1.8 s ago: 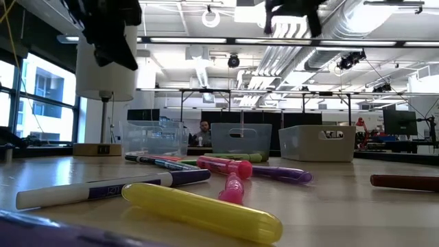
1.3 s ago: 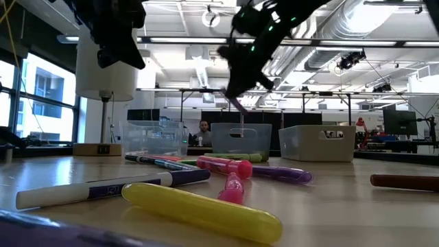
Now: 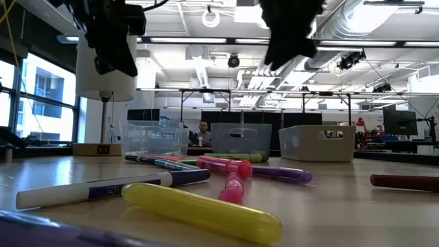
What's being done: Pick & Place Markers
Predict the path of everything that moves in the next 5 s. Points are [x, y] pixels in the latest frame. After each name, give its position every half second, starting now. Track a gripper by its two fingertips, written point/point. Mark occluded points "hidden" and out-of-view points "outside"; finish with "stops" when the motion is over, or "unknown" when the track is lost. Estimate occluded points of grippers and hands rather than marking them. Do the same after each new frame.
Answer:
marker with black cap: [146, 160] [146, 160] [146, 160] [119, 159] [106, 159] [120, 157] [139, 155] [155, 153] stops
robot's left gripper: [136, 74]/[136, 72] [134, 109]/[126, 102] [132, 150]/[123, 154] [141, 159]/[132, 164] [122, 168]/[117, 172] [117, 167]/[117, 167] [161, 100]/[161, 100] [179, 100]/[181, 99] [187, 104]/[189, 103] [213, 59]/[213, 59] [223, 54]/[223, 54]
robot's right gripper: [266, 65]/[271, 70] [318, 47]/[319, 49] [325, 38]/[325, 38] [340, 38]/[340, 38] [349, 37]/[349, 37] [346, 38]/[346, 38] [345, 49]/[345, 49] [344, 53]/[344, 53] [341, 51]/[341, 51] [341, 51]/[341, 51] [343, 48]/[343, 48]

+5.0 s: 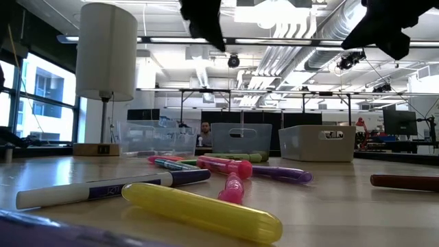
purple highlighter: hidden hidden hidden hidden hidden [410, 100] [294, 78] hidden hidden hidden hidden
robot's left gripper: [223, 54]/[223, 54] [164, 73]/[164, 73] [130, 71]/[130, 71] [124, 71]/[124, 71] [123, 70]/[123, 70] [127, 70]/[127, 70] [132, 73]/[132, 73] [131, 75]/[131, 75] [140, 85]/[138, 81] [147, 95]/[142, 92] [170, 113]/[161, 112]
robot's right gripper: [343, 48]/[343, 48] [339, 64]/[339, 64] outside outside outside outside [254, 49]/[258, 50] [233, 110]/[238, 110] [242, 113]/[250, 113] [295, 86]/[302, 88] [352, 68]/[356, 76]

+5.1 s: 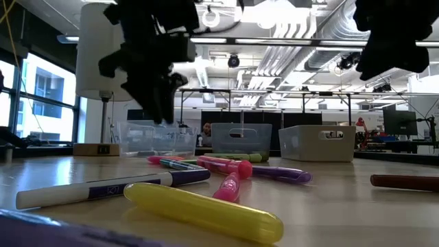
pink highlighter: [167, 159] [168, 159] [169, 159] [167, 159] [159, 160] [153, 161] [165, 161] [175, 161] stops
Expo marker with green cap: [182, 166] [182, 166] [182, 166] [182, 166] [182, 166] [182, 166] [175, 167] [168, 168] [164, 168] [169, 168] [180, 167]
robot's left gripper: [170, 123]/[159, 123] [158, 157]/[146, 159] [157, 159]/[145, 162] [166, 156]/[155, 159] [158, 164]/[146, 167] [133, 164]/[131, 165] [138, 151]/[138, 151] [223, 65]/[223, 65] [229, 35]/[229, 35] [151, 100]/[151, 100] [90, 82]/[90, 82]
robot's right gripper: [357, 73]/[361, 80] [360, 75]/[362, 81] [362, 75]/[363, 81] [359, 72]/[361, 78] [360, 71]/[361, 77] [352, 64]/[354, 71] [338, 45]/[339, 54] [305, 0]/[306, 10] outside/[293, 7] [297, 10]/[298, 19] [302, 22]/[303, 30]

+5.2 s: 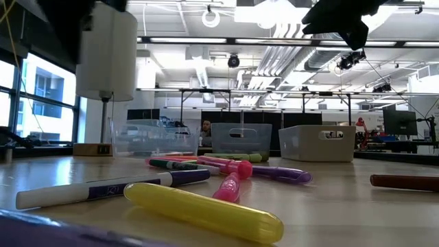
pink highlighter: [174, 162] [174, 162] [174, 162] [174, 162] [174, 162] [174, 162] [174, 162] [189, 143] [204, 124] [254, 49] hidden
Expo marker with green cap: [184, 167] [187, 166] [187, 166] [187, 166] [187, 166] [187, 166] [187, 166] [169, 168] [150, 169] [136, 171] [145, 170]
robot's left gripper: [78, 65]/[78, 65] [77, 81]/[74, 78] [167, 65]/[175, 48] [183, 51]/[185, 32] [137, 72]/[131, 56] [153, 99]/[149, 92] [173, 152]/[172, 153] [171, 171]/[169, 174] [175, 164]/[176, 164] [257, 53]/[259, 51] outside
robot's right gripper: [301, 23]/[302, 31] [301, 23]/[302, 31] [300, 28]/[301, 34] [304, 20]/[304, 26] [293, 41]/[293, 42] [366, 124]/[366, 124] [360, 95]/[360, 95] [358, 71]/[358, 71] [347, 65]/[347, 65] [314, 27]/[314, 27] outside

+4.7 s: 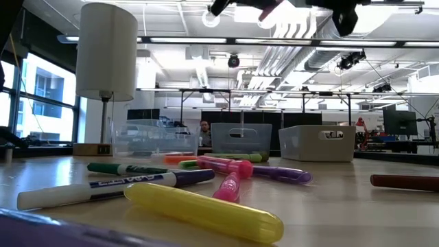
pink highlighter: [270, 9] hidden hidden hidden hidden [294, 45] hidden hidden hidden hidden hidden
Expo marker with green cap: [136, 171] [151, 169] [170, 168] [182, 167] [186, 167] stops
robot's left gripper: [272, 13]/[274, 12] outside outside outside outside [246, 23]/[255, 14] [209, 41]/[217, 32] [146, 61]/[150, 49] [145, 71]/[144, 63] [152, 90]/[154, 83] [163, 104]/[180, 93]
robot's right gripper: outside/[305, 0] outside outside outside outside [285, 35]/[285, 37] [301, 118]/[304, 119] [304, 113]/[310, 115] [302, 67]/[302, 68] [325, 82]/[325, 82] [366, 80]/[366, 80]

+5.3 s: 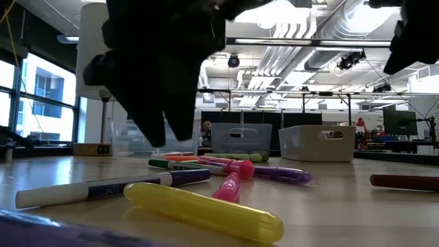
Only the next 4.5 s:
white Expo marker with dark blue cap: [115, 188] [128, 151] [141, 114] [154, 78] [159, 104] hidden hidden hidden hidden hidden
marker with black cap: [150, 154] [150, 154] [150, 154] [150, 154] [150, 154] [150, 154] [152, 153] [157, 153] stops
robot's left gripper: [158, 146]/[179, 141] [133, 193]/[153, 198] [133, 182]/[137, 183] [170, 86]/[171, 85] [169, 105]/[171, 104] [171, 130]/[177, 130] [190, 139]/[197, 139] [178, 138]/[185, 138] [180, 125]/[186, 124] [200, 76]/[205, 73]
robot's right gripper: [388, 74]/[388, 74] [421, 60]/[421, 60] [419, 56]/[419, 56] [385, 56]/[385, 56] [345, 73]/[345, 73] [331, 79]/[332, 79] [325, 79]/[325, 80] [322, 78]/[322, 78] [319, 81]/[320, 81] [322, 84]/[322, 84]

